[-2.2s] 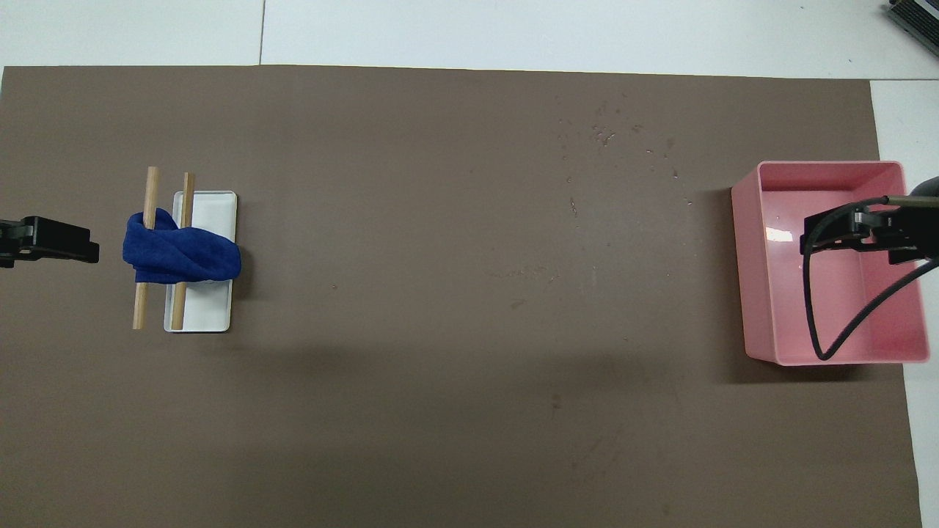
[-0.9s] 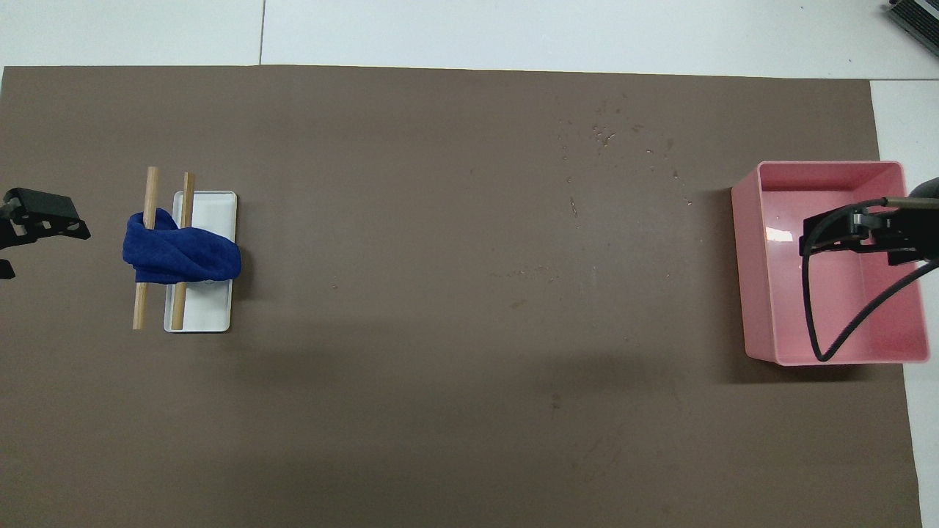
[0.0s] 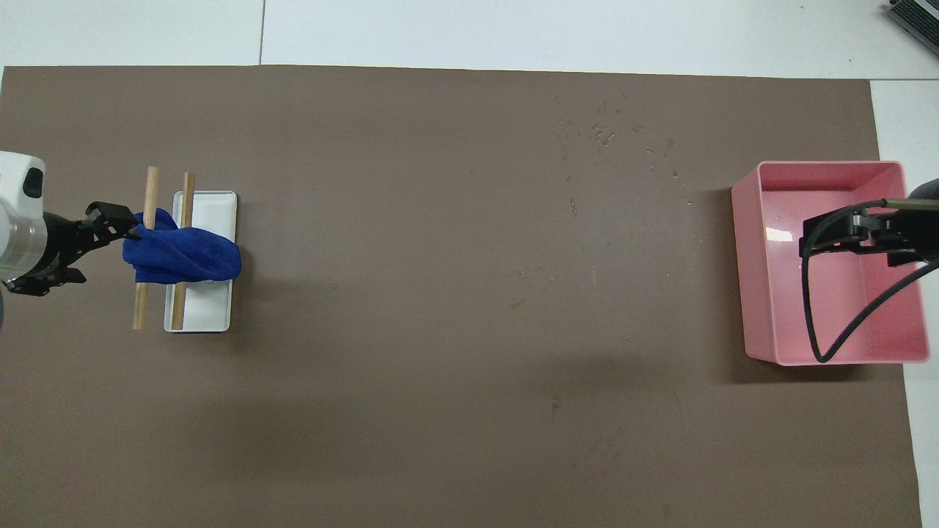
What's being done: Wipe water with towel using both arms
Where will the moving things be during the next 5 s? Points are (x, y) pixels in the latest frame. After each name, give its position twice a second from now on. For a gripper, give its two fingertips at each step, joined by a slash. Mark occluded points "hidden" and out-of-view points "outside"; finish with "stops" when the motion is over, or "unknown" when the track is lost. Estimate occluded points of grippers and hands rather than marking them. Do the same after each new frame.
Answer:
blue towel: (178, 251) (178, 251) (179, 251) (178, 254) (173, 252) (216, 237) (334, 243) (455, 252) (515, 236) (525, 217) (528, 207)
robot's left gripper: (133, 232)/(81, 272) (142, 207)/(103, 253) (158, 219)/(128, 260) (140, 235)/(132, 246) (133, 234)/(125, 245) (177, 214)/(173, 228) (314, 226)/(313, 241) (434, 231)/(438, 247) (489, 219)/(495, 236) (501, 195)/(509, 212) (503, 195)/(512, 213)
robot's right gripper: (888, 257)/(804, 248) (889, 257)/(805, 248) (889, 257)/(805, 249) (889, 257)/(805, 249) (889, 257)/(805, 249) (885, 257)/(802, 240) (793, 275)/(726, 230) (652, 282)/(610, 213) (599, 298)/(564, 227) (579, 287)/(549, 212) (585, 252)/(559, 172)

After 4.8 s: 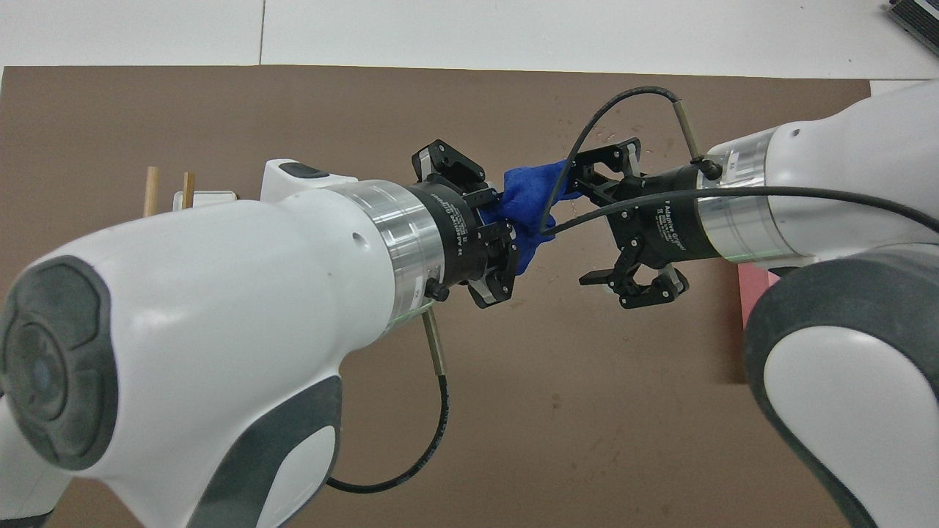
blue towel: (530, 208) (525, 205) (530, 203) (527, 196) (527, 194) (532, 191) (558, 178) (595, 140) (612, 124) (610, 114) (592, 133)
robot's left gripper: (503, 196)/(512, 213) (504, 195)/(512, 213) (504, 193)/(513, 210) (507, 180)/(516, 198) (507, 180)/(516, 198) (489, 155)/(517, 211) (423, 175)/(442, 263) (271, 175)/(249, 257) (112, 197)/(50, 253) (27, 258)/outside (58, 252)/outside
robot's right gripper: (583, 274)/(555, 197) (578, 228)/(555, 146) (568, 212)/(548, 129) (535, 213)/(519, 160) (527, 193)/(524, 181) (534, 189)/(530, 177) (568, 158)/(565, 147) (601, 120)/(597, 112) (620, 98)/(617, 92) (618, 96)/(615, 90) (590, 130)/(586, 125)

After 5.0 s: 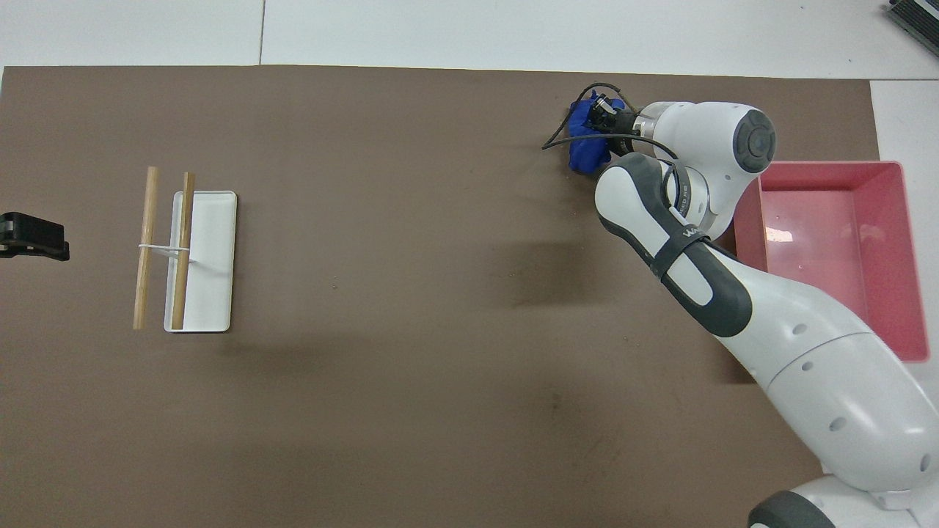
blue towel: (590, 135) (577, 170) (588, 253) (609, 320) (680, 301) (807, 260) (842, 278) (810, 302) (790, 311) stops
robot's left gripper: (58, 249)/outside (82, 267)/(2, 276) (85, 264)/(4, 270) (91, 265)/(11, 268) (92, 264)/(12, 267) (90, 264)/(10, 268) (106, 252)/(30, 263) (113, 250)/(37, 261) (121, 250)/(44, 261) stops
robot's right gripper: (588, 132)/(584, 127) (576, 165)/(571, 161) (585, 251)/(579, 247) (608, 321)/(602, 318) (677, 293)/(670, 289) (812, 246)/(804, 242) (849, 267)/(842, 264) (826, 294)/(810, 288) (873, 272)/(811, 261) (863, 238)/(785, 227) (892, 234)/(808, 217)

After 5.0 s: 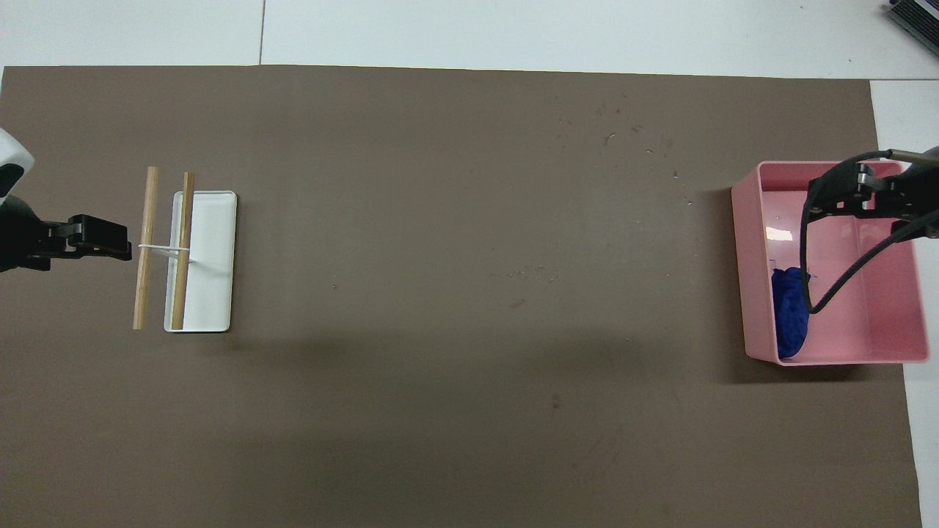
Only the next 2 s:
robot's right gripper: (892, 233)/(808, 215) (884, 253)/(800, 236) (877, 261)/(795, 243) (878, 257)/(797, 241) (877, 252)/(797, 237)

